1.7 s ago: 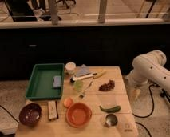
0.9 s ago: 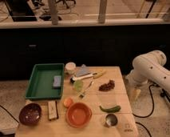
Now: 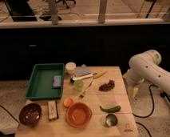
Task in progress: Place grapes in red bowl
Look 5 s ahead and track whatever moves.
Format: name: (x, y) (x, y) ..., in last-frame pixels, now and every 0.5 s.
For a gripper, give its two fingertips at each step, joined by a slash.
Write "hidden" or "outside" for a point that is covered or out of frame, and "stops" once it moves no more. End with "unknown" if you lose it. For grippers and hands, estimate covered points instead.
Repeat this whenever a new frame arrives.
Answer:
robot's right gripper: (130, 98)/(124, 79) (129, 97)/(121, 79) (126, 94)/(118, 77) (125, 93)/(116, 76) (123, 91)/(115, 75) (122, 91)/(114, 75) (120, 92)/(113, 76) (119, 92)/(112, 77) (118, 93)/(111, 78) (117, 94)/(109, 79) (116, 95)/(109, 80)

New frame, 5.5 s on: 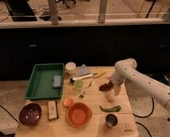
robot's right gripper: (115, 95)/(108, 81) (115, 96)/(108, 82) (115, 97)/(108, 83) (115, 97)/(108, 83) (115, 97)/(108, 83) (115, 97)/(109, 83) (115, 97)/(109, 83) (115, 98)/(109, 84) stops

